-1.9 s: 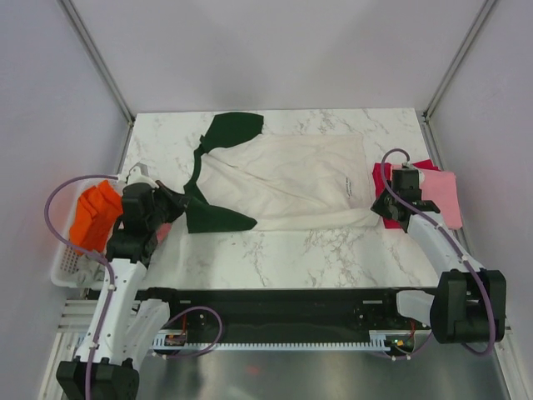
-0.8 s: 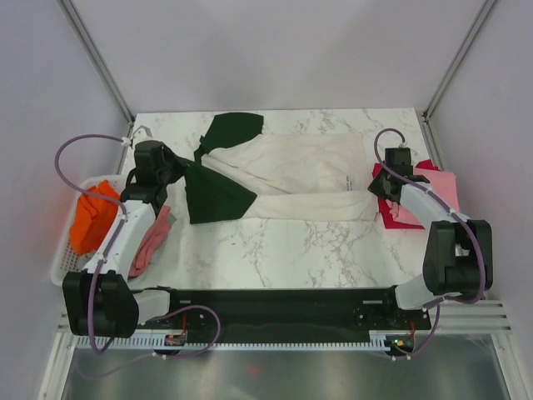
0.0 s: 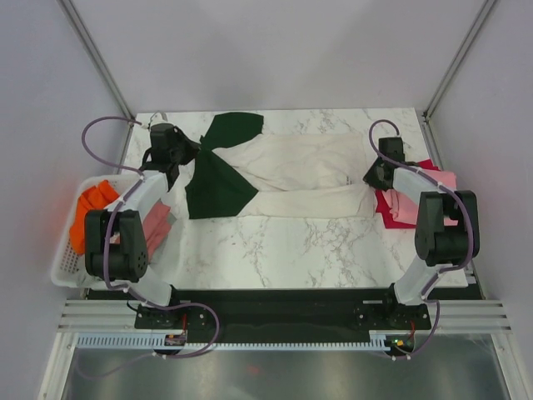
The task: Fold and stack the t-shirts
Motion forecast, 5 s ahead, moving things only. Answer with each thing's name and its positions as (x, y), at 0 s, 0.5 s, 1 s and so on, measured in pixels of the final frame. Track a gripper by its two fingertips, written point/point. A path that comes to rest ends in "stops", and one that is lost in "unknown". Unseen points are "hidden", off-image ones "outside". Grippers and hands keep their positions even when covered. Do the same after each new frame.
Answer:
cream and green t-shirt: (276, 172) (276, 171) (276, 171) (276, 171) (276, 171) (278, 171) (280, 172) (275, 164) (273, 164) (280, 174) (273, 187)
robot's left gripper: (198, 145)/(198, 145) (199, 151)/(216, 136) (189, 184)/(205, 166) (188, 203)/(201, 184) (191, 211)/(204, 194) (200, 221)/(211, 205) (198, 214)/(198, 214) (183, 189)/(183, 189) (150, 115)/(150, 115) (111, 115)/(111, 115) (176, 96)/(176, 96)
robot's right gripper: (369, 183)/(369, 183) (361, 181)/(377, 193) (361, 207)/(371, 219) (362, 212)/(365, 218) (373, 208)/(373, 208) (374, 209)/(374, 209) (375, 210)/(375, 210) (376, 201)/(376, 201) (397, 132)/(397, 132) (453, 120)/(453, 120) (390, 104)/(390, 104)

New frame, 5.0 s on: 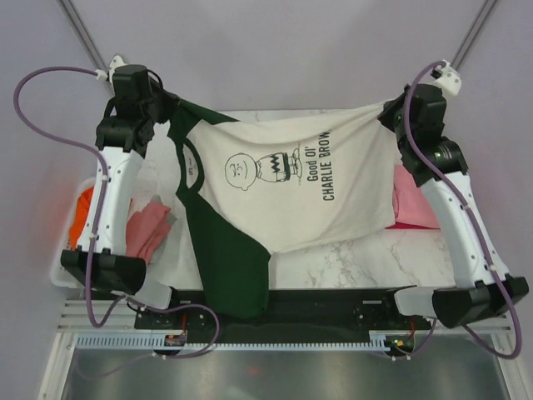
cream and green t-shirt: (273, 194) (268, 75) (271, 138) (275, 160) (280, 179) (282, 196) stops
robot's left gripper: (176, 96)/(176, 96) (141, 35)/(141, 35) (187, 142)/(187, 142) (186, 175)/(186, 175) (184, 207)/(184, 207) (184, 234)/(191, 223) (173, 194)/(187, 178) (204, 152)/(219, 137) (225, 136)/(239, 124) (232, 140)/(244, 129) (229, 140)/(243, 129)
robot's right gripper: (389, 103)/(389, 103) (404, 51)/(404, 51) (369, 136)/(369, 136) (374, 183)/(374, 183) (383, 209)/(383, 209) (378, 225)/(391, 238) (373, 189)/(386, 198) (353, 157)/(366, 163) (341, 155)/(353, 161) (347, 153)/(347, 153) (344, 146)/(344, 146)

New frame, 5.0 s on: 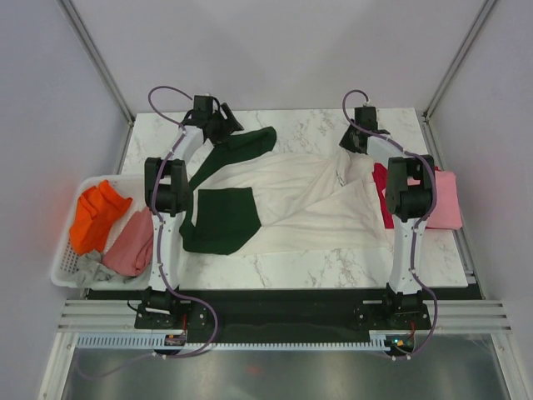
cream and green t-shirt: (281, 200) (281, 200) (281, 200) (281, 200) (281, 200) (281, 200) (281, 200) (281, 200) (281, 198) (279, 196) (274, 184)
robot's left gripper: (229, 140)/(243, 129) (230, 140)/(243, 132) (223, 142)/(237, 133) (222, 135)/(237, 126) (217, 134)/(231, 126) (220, 142)/(231, 136) (229, 138)/(230, 137) (229, 130)/(229, 130) (232, 110)/(232, 110) (223, 96)/(223, 96) (203, 69)/(203, 69)

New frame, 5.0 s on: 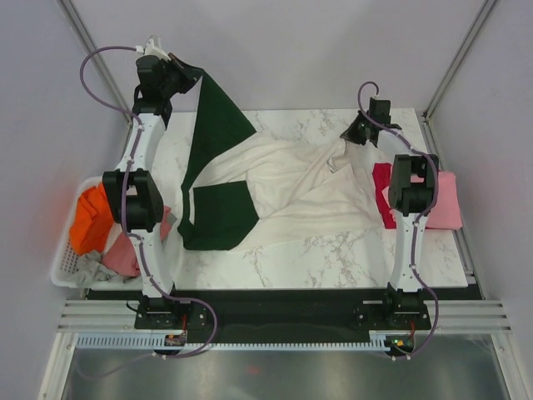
cream and green t-shirt: (274, 183) (272, 176) (272, 176) (272, 176) (273, 173) (277, 166) (277, 170) (279, 178) (282, 183) (281, 179) (278, 170)
robot's left gripper: (202, 71)/(202, 71) (195, 88)/(195, 88) (197, 86)/(197, 86) (199, 88)/(199, 88) (199, 88)/(199, 88) (191, 72)/(191, 72) (199, 91)/(199, 91) (217, 131)/(217, 131) (211, 173)/(211, 173) (196, 110)/(196, 110) (190, 97)/(190, 97)
robot's right gripper: (343, 137)/(343, 137) (353, 135)/(360, 142) (351, 118)/(362, 127) (346, 129)/(349, 131) (355, 124)/(355, 124) (365, 110)/(365, 110) (360, 130)/(360, 130) (364, 131)/(364, 131) (367, 138)/(367, 138) (367, 117)/(367, 117) (358, 114)/(358, 114)

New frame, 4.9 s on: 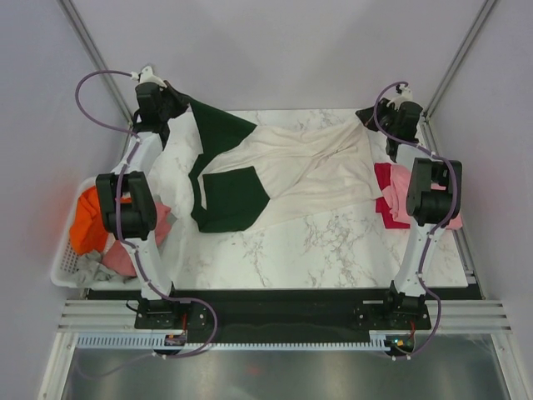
cream and green t-shirt: (278, 170) (279, 172) (280, 178) (281, 185) (281, 186) (281, 186) (281, 186) (278, 183) (274, 180) stops
robot's left gripper: (190, 97)/(190, 97) (195, 112)/(195, 112) (196, 138)/(196, 138) (195, 160)/(195, 160) (211, 202)/(223, 199) (196, 175)/(212, 164) (206, 172)/(219, 163) (206, 147)/(206, 147) (186, 151)/(203, 135) (186, 193)/(200, 172) (187, 208)/(199, 185)
robot's right gripper: (358, 114)/(358, 114) (358, 122)/(358, 122) (368, 127)/(368, 127) (374, 143)/(374, 143) (377, 147)/(385, 153) (364, 128)/(378, 136) (357, 146)/(363, 150) (353, 160)/(353, 160) (354, 134)/(369, 143) (366, 181)/(375, 193) (357, 203)/(362, 213)

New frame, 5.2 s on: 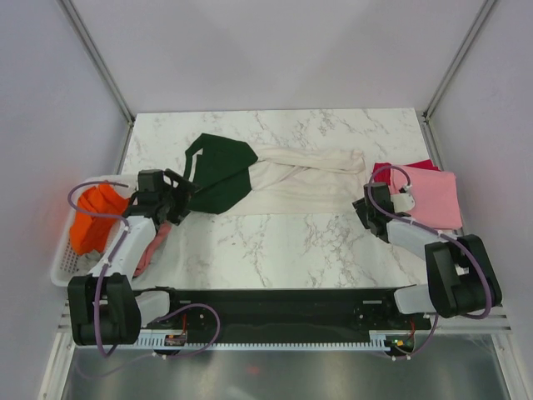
crumpled dusty pink t-shirt: (137, 239) (137, 238) (137, 236) (138, 232) (138, 229) (138, 228) (138, 228) (138, 228) (138, 227) (137, 223) (136, 220)
robot's left gripper: (188, 209)/(199, 187) (189, 210)/(197, 193) (191, 202)/(194, 195) (193, 187)/(193, 187) (189, 186)/(199, 172) (197, 190)/(204, 179) (203, 224)/(207, 215) (196, 214)/(199, 205) (195, 203)/(196, 197) (197, 199)/(197, 199) (188, 189)/(188, 189)
robot's right gripper: (357, 204)/(362, 214) (363, 207)/(363, 207) (366, 201)/(366, 201) (366, 202)/(366, 202) (366, 200)/(366, 200) stops

